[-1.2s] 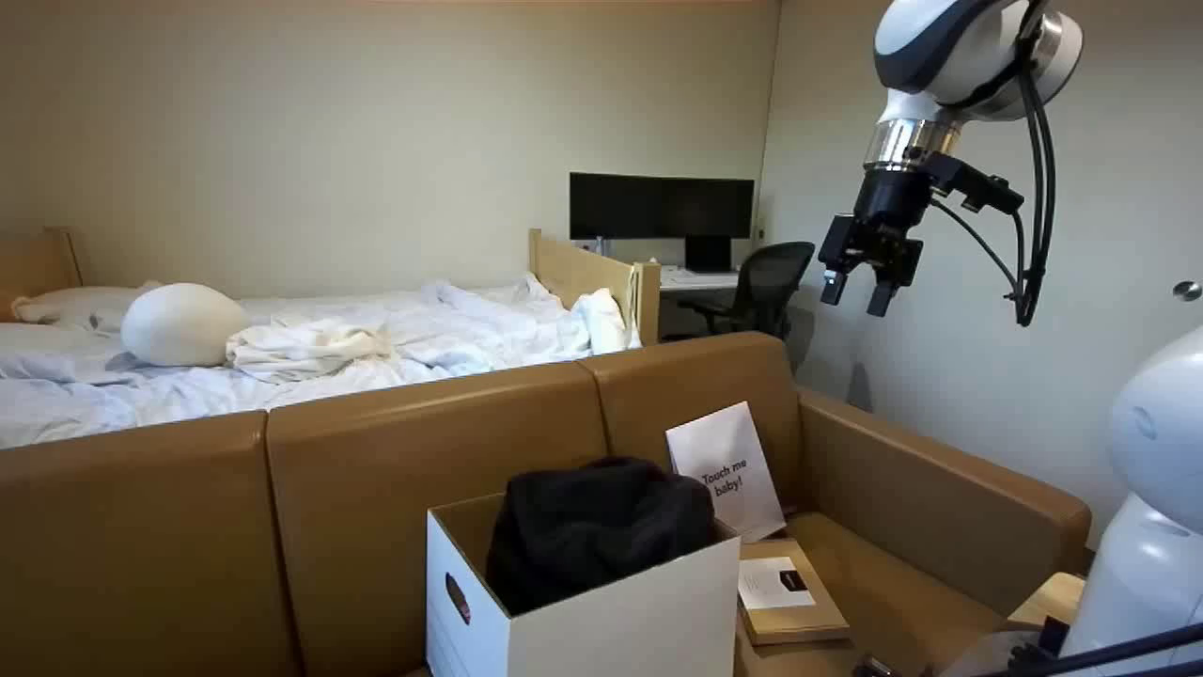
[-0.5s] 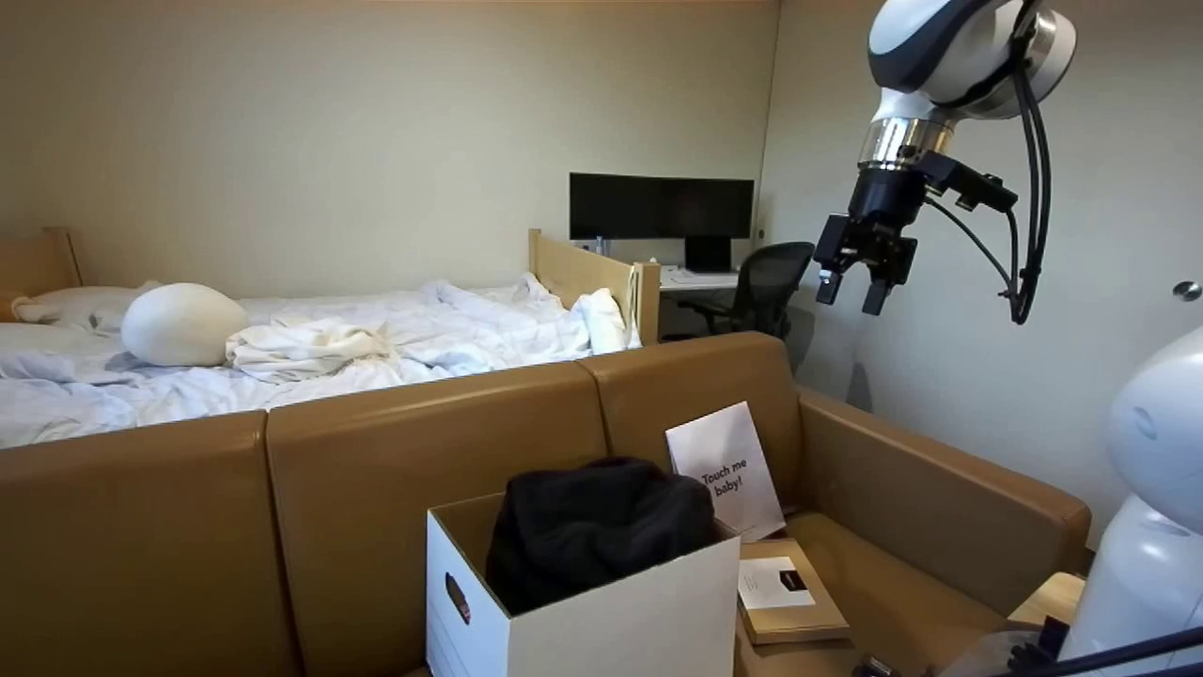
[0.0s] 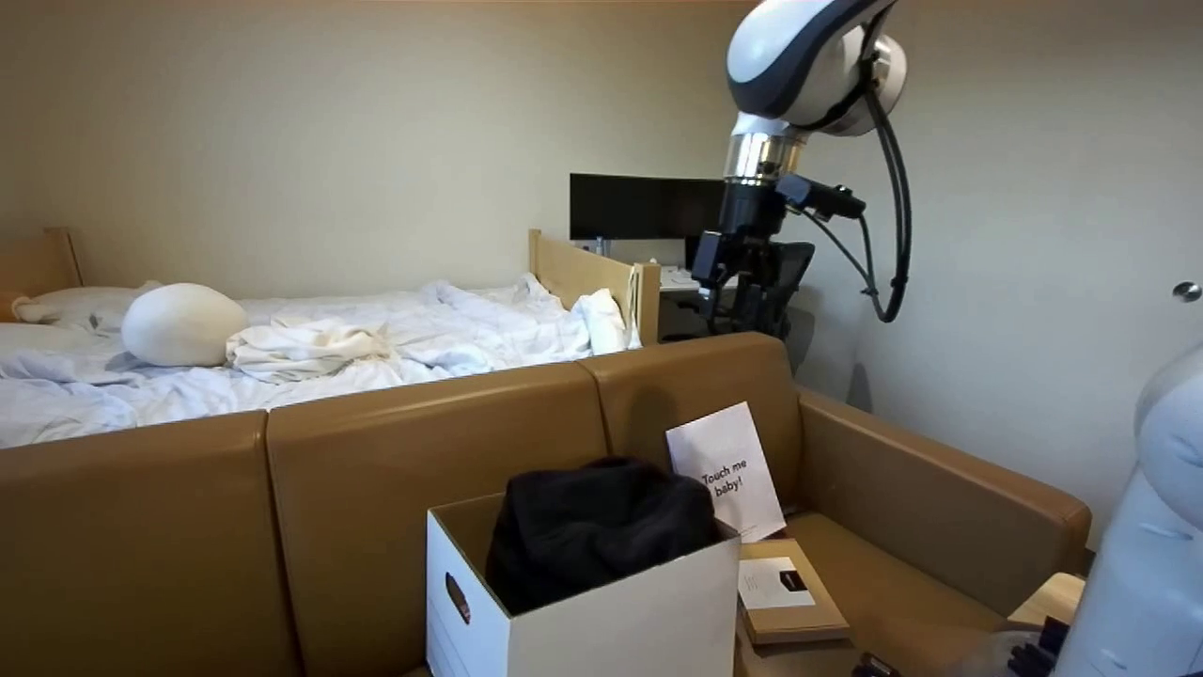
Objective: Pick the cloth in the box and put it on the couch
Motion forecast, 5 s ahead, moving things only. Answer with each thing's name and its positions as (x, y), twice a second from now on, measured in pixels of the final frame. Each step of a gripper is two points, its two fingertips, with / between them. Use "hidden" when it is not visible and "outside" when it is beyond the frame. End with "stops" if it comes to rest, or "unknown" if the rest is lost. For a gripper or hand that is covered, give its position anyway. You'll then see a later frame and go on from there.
black cloth: (598, 536) (598, 536) (598, 536) (598, 536) (598, 536) (597, 536) (591, 538) (584, 540) (581, 539) (572, 531) (568, 524)
gripper: (750, 318)/(710, 319) (640, 401)/(595, 408) (568, 435)/(519, 439) (559, 448)/(509, 451) (569, 513)/(519, 521) (565, 547)/(518, 559) (541, 548)/(518, 553) (515, 554)/(508, 556) (514, 529)/(508, 530) (525, 471)/(519, 473) (548, 436)/(542, 437)

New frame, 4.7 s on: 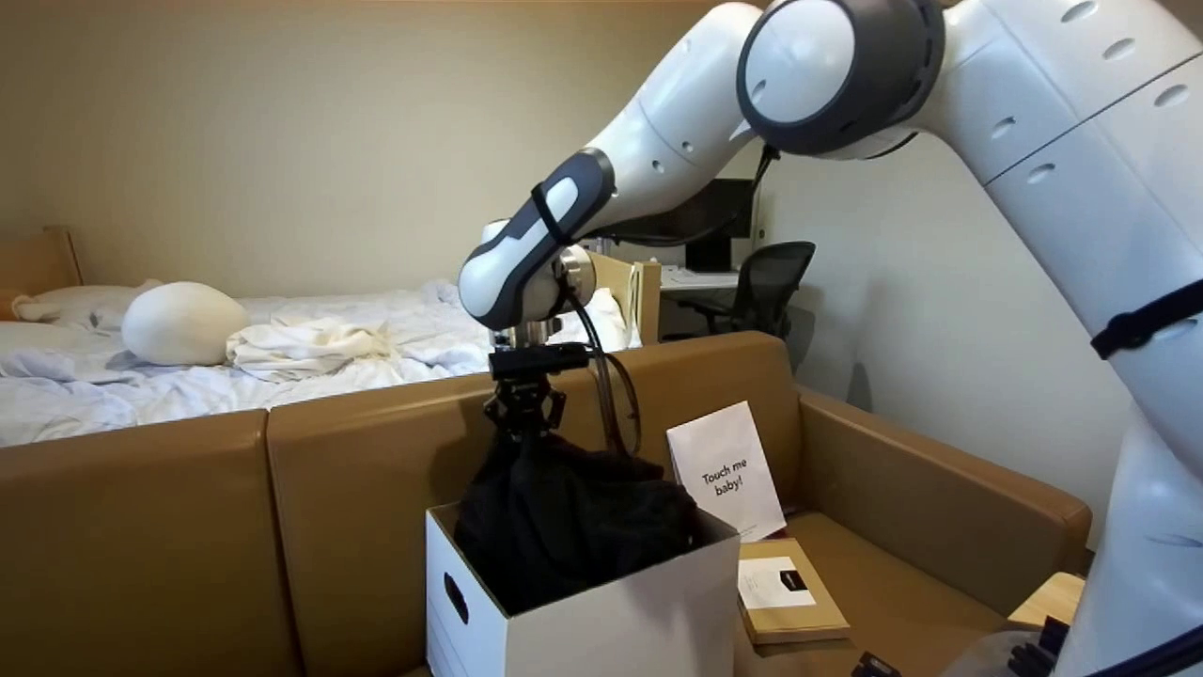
black cloth: (568, 527) (568, 523) (569, 510) (582, 480) (630, 428) (687, 407) (694, 399) (755, 335) (842, 293) (799, 346) (794, 436)
gripper: (533, 452)/(526, 454) (545, 444)/(539, 445) (543, 438)/(537, 439) (582, 364)/(576, 365) (664, 299)/(658, 298) (710, 280)/(704, 278) (716, 277)/(711, 275) (785, 196)/(780, 193) (876, 155)/(872, 152) (815, 235)/(811, 232) (773, 293)/(766, 285)

